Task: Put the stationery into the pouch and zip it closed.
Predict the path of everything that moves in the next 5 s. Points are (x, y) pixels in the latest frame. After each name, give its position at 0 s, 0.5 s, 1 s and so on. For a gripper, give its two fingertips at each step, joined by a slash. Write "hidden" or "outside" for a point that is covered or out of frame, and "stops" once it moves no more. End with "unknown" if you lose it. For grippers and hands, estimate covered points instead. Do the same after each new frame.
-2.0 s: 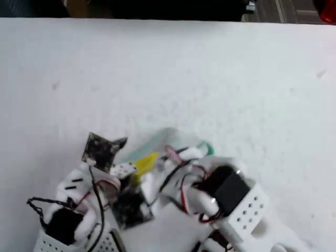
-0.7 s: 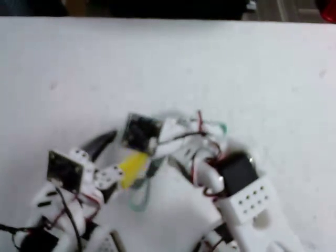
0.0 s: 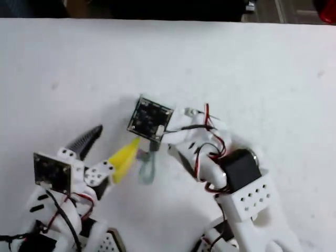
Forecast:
translucent pouch with teal zipper: (175, 135) (176, 137) (175, 136) (174, 137) (177, 139) (177, 139) (177, 150) (173, 156) (166, 142) (159, 127) (152, 112)
left gripper: (102, 125)/(140, 137) (115, 130)/(146, 142) (127, 136)/(152, 148) (145, 138)/(156, 144) (155, 156)/(166, 169) (128, 149)/(155, 173) (114, 136)/(144, 162) (136, 141)/(163, 173) (135, 135)/(157, 158) (134, 129)/(148, 142) (132, 123)/(140, 125)
right gripper: (145, 133)/(149, 129) (143, 134)/(147, 130) (143, 133)/(146, 130) (140, 134)/(144, 131) (143, 132)/(146, 128) (143, 135)/(149, 129) (142, 159)/(165, 140) (140, 182)/(161, 152) (151, 162)/(178, 129) (164, 138)/(196, 104) (176, 115)/(214, 78)

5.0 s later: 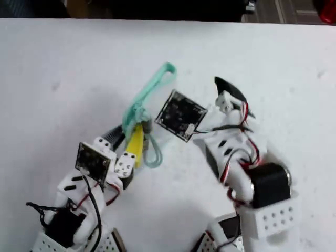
translucent pouch with teal zipper: (151, 111) (151, 111) (150, 111) (150, 112) (151, 113) (152, 115) (156, 117) (160, 113) (164, 109) (166, 107) (162, 108)
left gripper: (132, 122)/(140, 124) (132, 123)/(140, 124) (132, 123)/(140, 125) (132, 124)/(140, 126) (134, 126)/(141, 128) (138, 127)/(147, 132) (141, 129)/(152, 133) (141, 131)/(151, 132) stops
right gripper: (177, 113)/(215, 77) (162, 122)/(194, 90) (146, 130)/(172, 103) (138, 130)/(156, 111) (139, 117)/(149, 109) (144, 111)/(149, 107) (153, 98)/(157, 94) (172, 79)/(176, 76) (189, 65)/(194, 62) (198, 55)/(203, 52) (180, 63)/(185, 61)

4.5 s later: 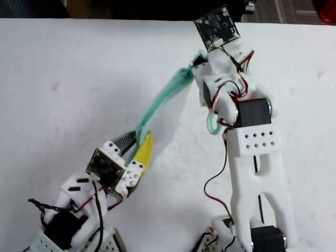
translucent pouch with teal zipper: (166, 107) (162, 108) (158, 109) (156, 114) (157, 114) (164, 106) (177, 107) (182, 118) (176, 120) (171, 125) (171, 125)
left gripper: (142, 129)/(151, 132) (140, 130)/(149, 132) (139, 131)/(147, 132) (140, 132)/(148, 134) (139, 136)/(153, 145) (112, 131)/(138, 142) (79, 116)/(106, 113) (78, 112)/(105, 107) (78, 112)/(105, 106) (81, 112)/(103, 108) (77, 107)/(90, 106)
right gripper: (198, 55)/(203, 52) (180, 63)/(185, 61) (161, 72)/(166, 70) (154, 83)/(159, 81) (155, 85)/(160, 84) (163, 72)/(168, 71) (189, 74)/(194, 73) (221, 94)/(226, 94) (215, 101)/(220, 101) (205, 102)/(220, 100) (213, 79)/(229, 78)

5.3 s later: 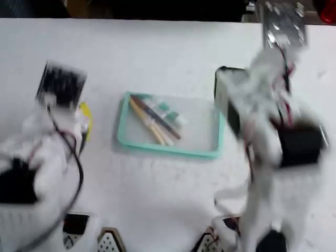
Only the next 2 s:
left gripper: (71, 102)/(82, 102) (62, 113)/(73, 113) (53, 123)/(64, 123) (66, 138)/(77, 140) (86, 155)/(95, 158)
right gripper: (223, 67)/(239, 68) (226, 97)/(237, 97) (229, 127)/(235, 126) (222, 143)/(228, 141) (214, 154)/(219, 152)

